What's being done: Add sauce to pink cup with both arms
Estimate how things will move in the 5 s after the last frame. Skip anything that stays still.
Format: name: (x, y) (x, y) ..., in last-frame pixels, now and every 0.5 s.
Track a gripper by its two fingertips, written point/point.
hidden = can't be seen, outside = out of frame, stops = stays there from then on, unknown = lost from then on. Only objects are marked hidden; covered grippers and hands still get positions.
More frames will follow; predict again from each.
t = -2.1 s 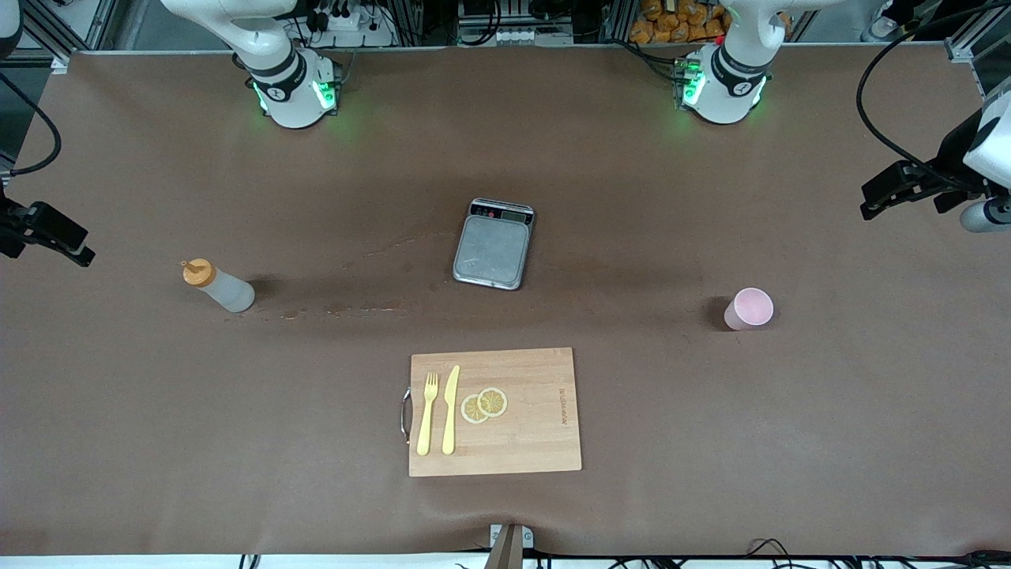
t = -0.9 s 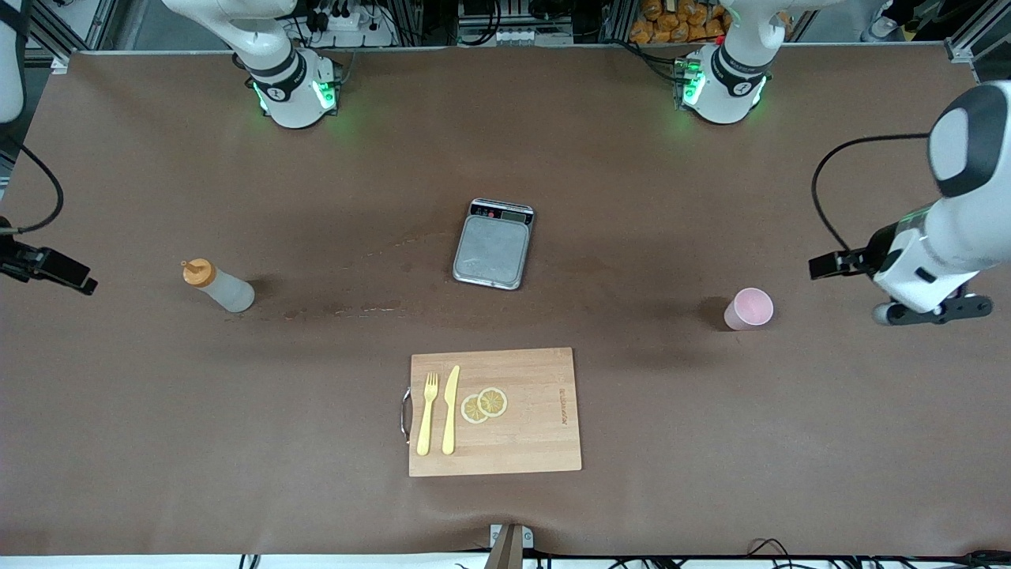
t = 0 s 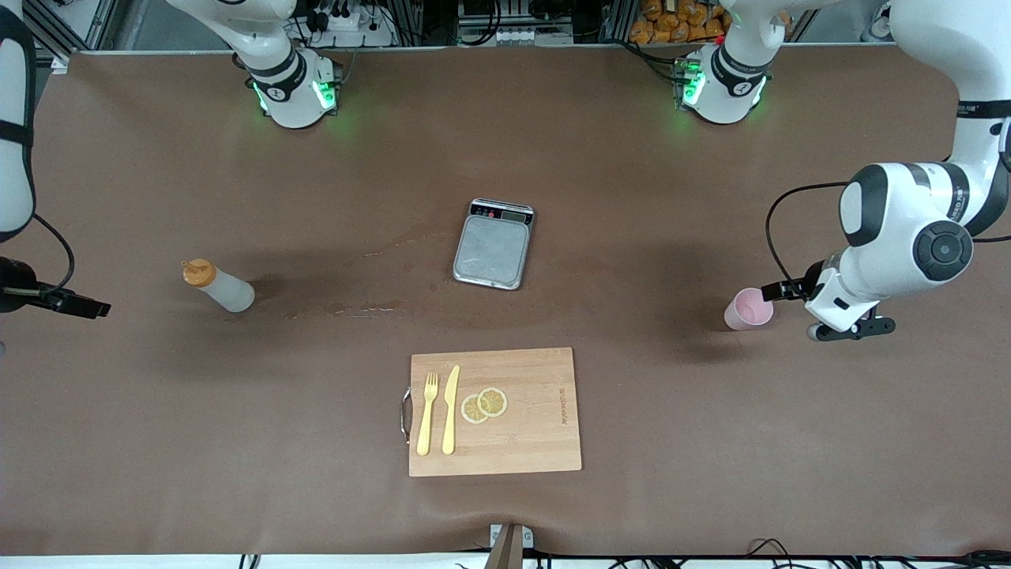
pink cup: (749, 308) (749, 308) (749, 308) (749, 308) (736, 303) (681, 283) (589, 245) (513, 207) (490, 234) (485, 240) (484, 243)
robot's left gripper: (768, 297)/(812, 291) (759, 304)/(799, 298) (756, 304)/(786, 300) (763, 304)/(769, 303) (761, 304)/(763, 304) (705, 285)/(706, 284) (599, 234)/(601, 234) (531, 197)/(532, 197) (507, 220)/(508, 220) (503, 226)/(504, 226) (498, 231)/(500, 231)
robot's right gripper: (57, 293)/(105, 310) (79, 291)/(108, 313) (126, 277)/(139, 305) (161, 260)/(168, 296) (189, 264)/(192, 302) (200, 267)/(201, 305) (210, 266)/(214, 304) (225, 267)/(230, 305) (234, 271)/(239, 295) (234, 273)/(238, 292) (222, 273)/(229, 294)

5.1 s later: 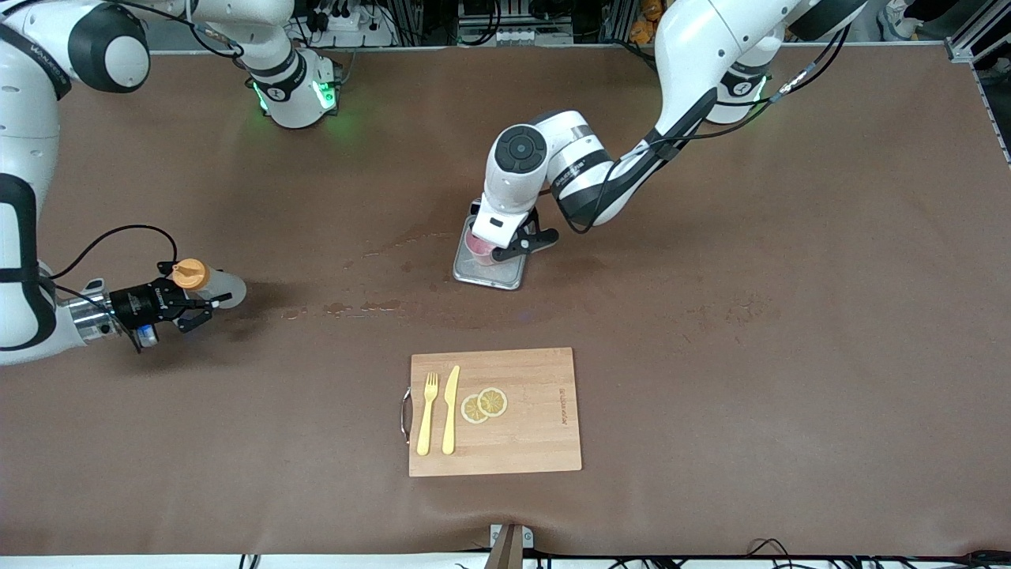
sauce bottle with orange cap: (210, 283) (221, 280) (240, 276) (284, 271) (328, 266) (358, 261) (388, 256) (404, 240) (406, 233) (401, 229) (396, 228)
robot's left gripper: (496, 234)/(502, 232) (500, 259)/(535, 244) (635, 289)/(687, 275) (773, 297)/(832, 291) (844, 267)/(908, 259) (848, 251)/(914, 245) (851, 244)/(917, 239) (848, 242)/(914, 236) (841, 240)/(906, 235) (840, 233)/(905, 229) (840, 232)/(905, 227)
robot's right gripper: (224, 272)/(231, 293) (227, 269)/(236, 289) (245, 264)/(255, 283) (283, 258)/(292, 277) (341, 253)/(347, 274) (367, 247)/(370, 268) (372, 242)/(372, 262) (385, 220)/(384, 240) (379, 213)/(377, 233) (371, 210)/(368, 230) (363, 206)/(360, 226)

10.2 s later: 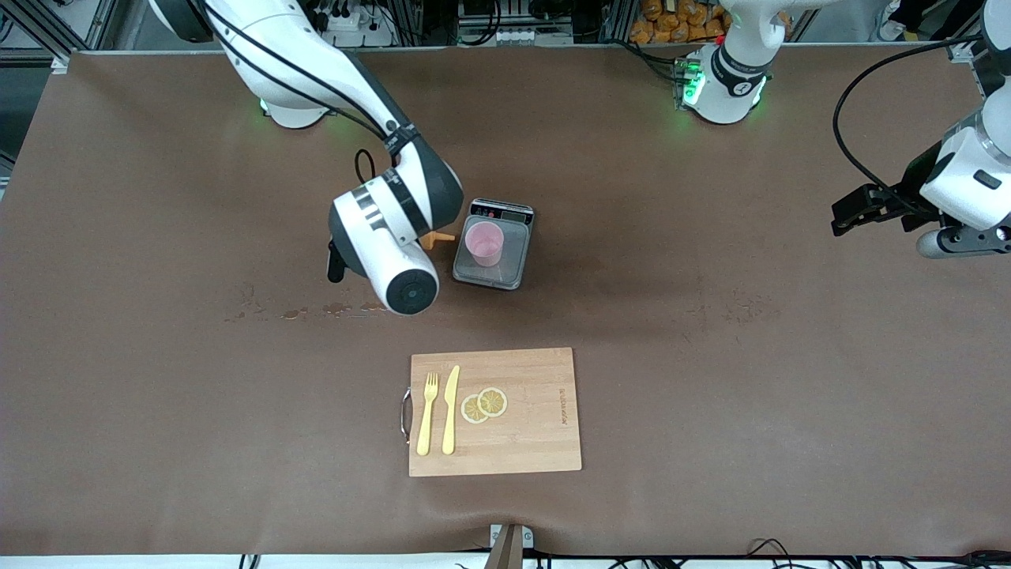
sauce bottle with orange cap: (406, 239) (366, 249) (297, 257) (210, 255) (210, 262) (219, 268) (221, 270) (231, 272) (226, 280) stops
robot's right gripper: (377, 215)/(375, 235) (347, 229)/(350, 249) (296, 247)/(304, 267) (216, 245)/(228, 264) (218, 254)/(227, 271) (232, 260)/(240, 274) (233, 262)/(241, 276) (232, 261)/(243, 281) (232, 260)/(244, 283) (211, 255)/(230, 288) (168, 258)/(190, 294)

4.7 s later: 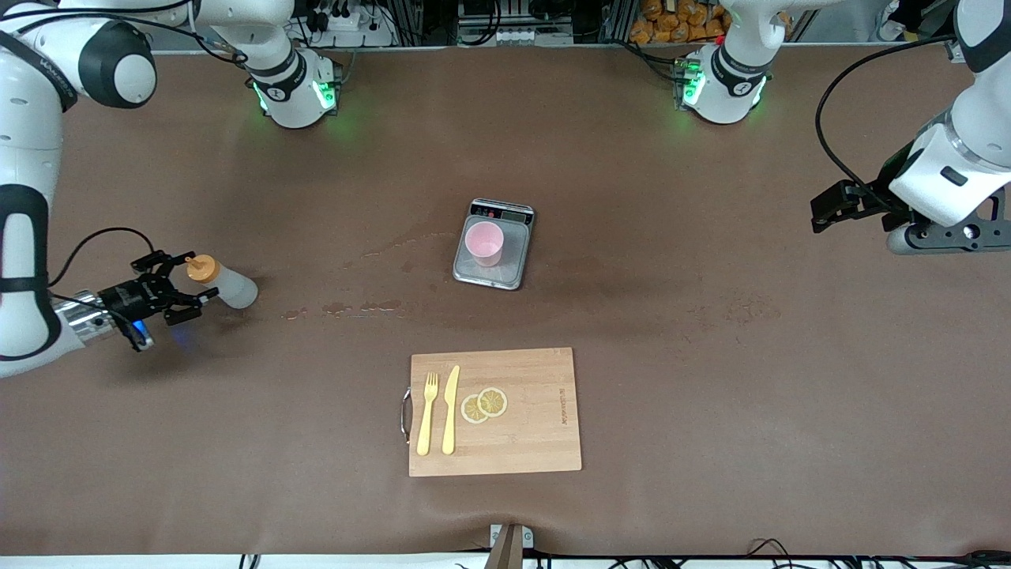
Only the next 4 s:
robot's left gripper: (817, 227)/(881, 225) (819, 227)/(883, 225) (824, 226)/(889, 223) (828, 226)/(892, 223) (827, 226)/(892, 223) (827, 226)/(892, 223) (828, 226)/(893, 223) (837, 225)/(903, 221) (841, 223)/(908, 220)
robot's right gripper: (194, 255)/(216, 288) (160, 259)/(183, 296) (140, 258)/(169, 294) (155, 264)/(193, 293) (109, 281)/(155, 296) (145, 262)/(194, 270) (74, 268)/(132, 277) (49, 278)/(112, 288) (35, 277)/(101, 289)

